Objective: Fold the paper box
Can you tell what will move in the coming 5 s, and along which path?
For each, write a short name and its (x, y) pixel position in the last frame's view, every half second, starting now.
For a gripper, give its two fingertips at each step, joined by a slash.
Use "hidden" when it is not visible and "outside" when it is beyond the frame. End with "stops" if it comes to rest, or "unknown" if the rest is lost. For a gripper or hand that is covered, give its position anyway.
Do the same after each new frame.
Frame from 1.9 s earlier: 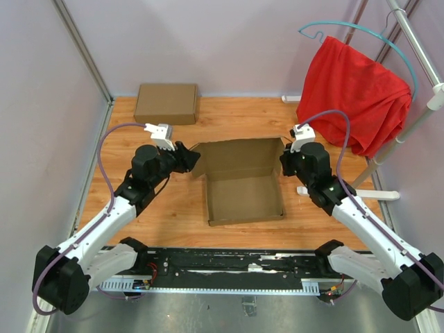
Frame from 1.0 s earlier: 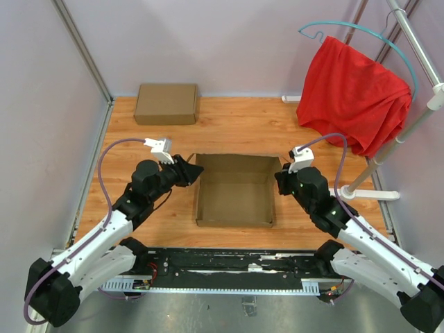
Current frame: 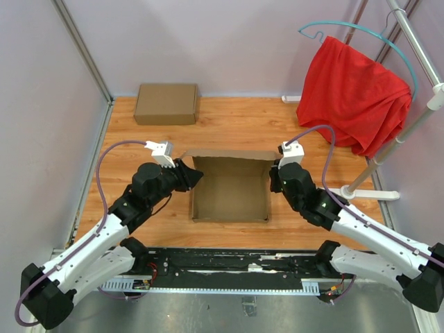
brown cardboard box: (231, 185) (230, 181) (228, 179) (225, 186) (227, 192) stops
robot's left gripper: (198, 172)/(202, 172) (198, 166)/(202, 166) (196, 166)/(200, 166) (192, 177)/(197, 177) (188, 187)/(193, 187) (181, 186)/(184, 188) (187, 185)/(191, 186) (189, 197)/(194, 196) (192, 200)/(198, 199) (197, 188)/(203, 188) (194, 155)/(203, 155)
robot's right gripper: (271, 171)/(271, 171) (270, 168)/(270, 168) (265, 163)/(265, 163) (262, 174)/(262, 174) (262, 181)/(262, 181) (256, 198)/(271, 197) (259, 219)/(276, 213) (258, 181)/(280, 176) (243, 191)/(260, 185) (242, 190)/(259, 185) (247, 174)/(269, 171)

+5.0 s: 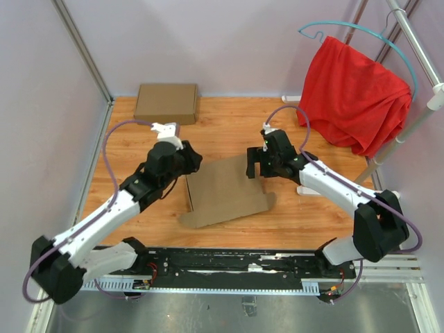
brown cardboard box: (225, 192) (226, 191) (229, 188) (232, 180) (231, 170) stops
robot's left gripper: (193, 157)/(201, 156) (184, 200)/(192, 198) (190, 196)/(197, 193) (194, 181)/(203, 180) (182, 164)/(201, 162) (176, 189)/(194, 186) (181, 190)/(199, 188) (187, 190)/(205, 191) (194, 191)/(211, 193) (187, 191)/(205, 192) (192, 192)/(210, 194)
robot's right gripper: (248, 173)/(270, 171) (246, 182)/(266, 180) (245, 185)/(264, 182) (244, 181)/(262, 180) (250, 162)/(272, 162) (265, 185)/(283, 185) (260, 185)/(281, 184) (255, 188)/(277, 185) (247, 193)/(268, 186) (251, 188)/(273, 182) (249, 193)/(271, 186)

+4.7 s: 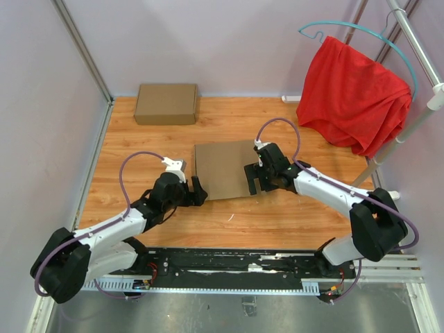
robot's left gripper: (188, 192)/(206, 193) (195, 193)/(212, 195) (194, 188)/(212, 189) (192, 192)/(210, 193) (190, 188)/(209, 189) (188, 188)/(208, 188) (191, 186)/(210, 186) stops
robot's right gripper: (251, 190)/(273, 183) (246, 195)/(267, 188) (246, 194)/(268, 188) (246, 196)/(268, 190) (246, 196)/(268, 189) (247, 196)/(268, 191) (245, 196)/(266, 191) (246, 196)/(267, 191) (246, 197)/(265, 193) (243, 197)/(262, 193) (243, 196)/(262, 193)

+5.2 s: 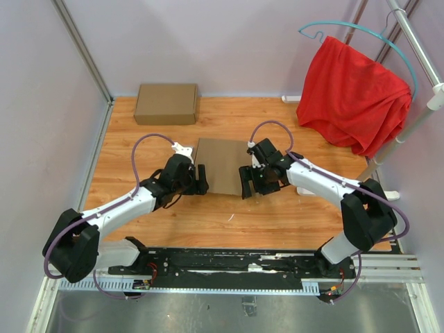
brown cardboard box: (228, 167) (228, 167) (228, 167) (228, 167) (228, 168) (228, 168) (228, 169) (228, 169) (229, 171) (229, 180) (229, 183)
robot's left gripper: (190, 185)/(207, 185) (188, 186)/(206, 186) (191, 187)/(208, 188) (191, 187)/(208, 188) (192, 191)/(208, 191) (190, 189)/(206, 189) (188, 181)/(202, 180) (201, 194)/(202, 194) (201, 199)/(203, 199) (199, 193)/(201, 193) (191, 192)/(196, 192)
robot's right gripper: (243, 197)/(262, 194) (243, 197)/(262, 194) (243, 197)/(261, 193) (243, 197)/(262, 193) (244, 197)/(261, 193) (249, 200)/(265, 197) (249, 173)/(268, 169) (231, 123)/(231, 123) (232, 148)/(233, 148) (238, 158)/(239, 158) (242, 152)/(243, 152)

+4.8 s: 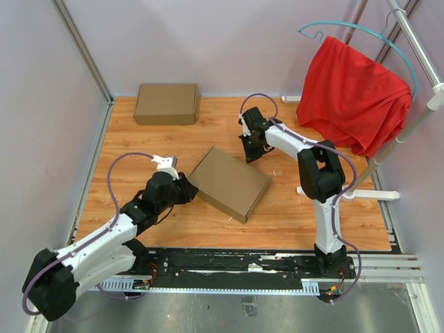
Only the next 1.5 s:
brown cardboard box: (230, 184) (227, 182) (224, 180) (220, 176)
robot's left gripper: (192, 189)/(197, 188) (188, 197)/(194, 197) (172, 168)/(187, 164) (184, 171)/(197, 169)
robot's right gripper: (246, 162)/(247, 162) (254, 148)/(257, 148) (270, 200)/(272, 200) (259, 186)/(261, 186)

